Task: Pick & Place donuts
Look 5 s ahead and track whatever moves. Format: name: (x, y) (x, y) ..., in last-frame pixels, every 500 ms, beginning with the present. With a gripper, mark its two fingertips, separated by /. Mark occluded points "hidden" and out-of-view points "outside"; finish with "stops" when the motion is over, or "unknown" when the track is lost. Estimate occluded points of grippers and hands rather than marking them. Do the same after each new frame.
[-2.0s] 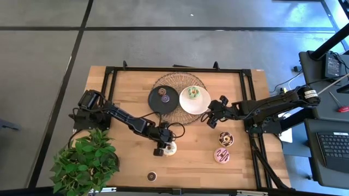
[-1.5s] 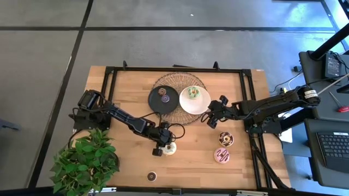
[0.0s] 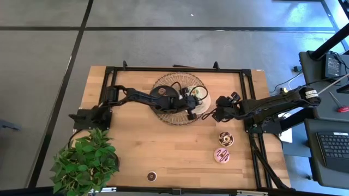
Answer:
robot's left gripper: (196, 101)/(196, 101) (195, 102)/(195, 102) (194, 102)/(195, 103) (193, 100)/(194, 103) (193, 99)/(194, 104) (187, 99)/(188, 105) (171, 99)/(173, 105) (171, 106)/(172, 112) (171, 106)/(172, 112) (171, 106)/(172, 112) (164, 102)/(166, 108)
robot's right gripper: (217, 105)/(220, 101) (216, 105)/(220, 101) (216, 105)/(220, 101) (216, 105)/(220, 101) (216, 105)/(220, 101) (213, 121)/(216, 116) (222, 130)/(226, 126) (226, 136)/(230, 133) (228, 137)/(232, 134) (228, 137)/(231, 135) (232, 133)/(232, 133)

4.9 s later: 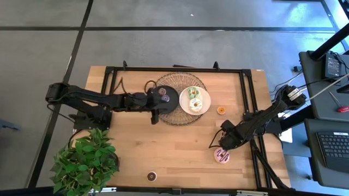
chocolate drizzled donut: (227, 138) (219, 115) (202, 102) (202, 99) stops
robot's left gripper: (167, 103)/(168, 109) (160, 100)/(161, 106) (160, 100)/(161, 106) (160, 100)/(161, 106) (160, 100)/(161, 106) (160, 100)/(161, 106) (160, 100)/(161, 106) (161, 114)/(160, 121) (160, 143)/(157, 149) (158, 162)/(154, 168) (155, 170)/(152, 177)
robot's right gripper: (231, 135)/(232, 134) (222, 113)/(222, 113) (203, 99)/(203, 99) (204, 97)/(204, 96) (205, 99)/(205, 98) (205, 98)/(207, 95) (202, 90)/(204, 87) (201, 99)/(204, 94) (202, 99)/(205, 95) (200, 102)/(203, 97) (198, 102)/(201, 97)

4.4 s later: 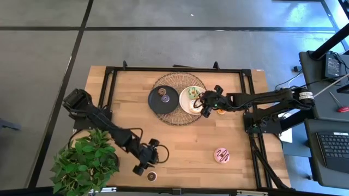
small dark chocolate donut: (152, 176) (152, 176) (153, 174) (154, 171) (154, 168) (160, 121) (159, 100) stops
robot's left gripper: (158, 160)/(154, 166) (156, 170)/(153, 176) (155, 170)/(153, 177) (155, 171)/(152, 177) (155, 166)/(154, 168) (161, 117)/(161, 117) (160, 95)/(160, 96) (158, 95)/(158, 95) stops

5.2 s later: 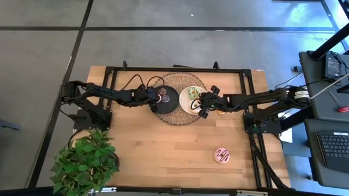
robot's left gripper: (157, 97)/(157, 97) (156, 96)/(156, 96) (156, 95)/(156, 96) (156, 96)/(157, 97) (157, 96)/(157, 97) (158, 95)/(159, 97) (156, 95)/(159, 98) (156, 94)/(159, 98) (157, 94)/(160, 98) (161, 97)/(164, 101) (156, 97)/(159, 101)

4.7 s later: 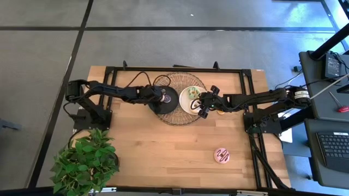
robot's left gripper: (159, 98)/(162, 102) (157, 96)/(159, 100) (157, 96)/(160, 100) (159, 96)/(161, 100) (159, 96)/(162, 100) (158, 97)/(161, 101) (157, 96)/(160, 101) (156, 95)/(158, 100) (159, 90)/(162, 94) stops

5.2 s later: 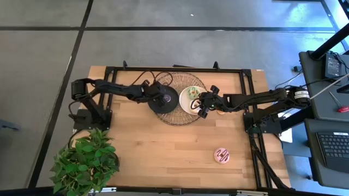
pink drizzled donut: (221, 156) (221, 156) (221, 156) (221, 156) (221, 156) (222, 155) (223, 155) (221, 149) hidden (187, 102) (186, 101)
robot's left gripper: (158, 90)/(161, 94) (165, 90)/(168, 95) (169, 103)/(170, 108) (169, 104)/(170, 109) (171, 102)/(172, 107) (172, 101)/(173, 106) (172, 101)/(173, 106) (172, 101)/(173, 107) (168, 105)/(169, 110) (166, 106)/(166, 111) (165, 106)/(165, 111)
robot's right gripper: (197, 102)/(200, 97) (211, 105)/(214, 101) (216, 134)/(217, 129) (222, 146)/(225, 141) (222, 151)/(225, 146) (224, 154)/(227, 149) (226, 154)/(228, 152) (229, 148)/(229, 148) (205, 110)/(205, 110) (192, 95)/(192, 95) (190, 96)/(191, 96)

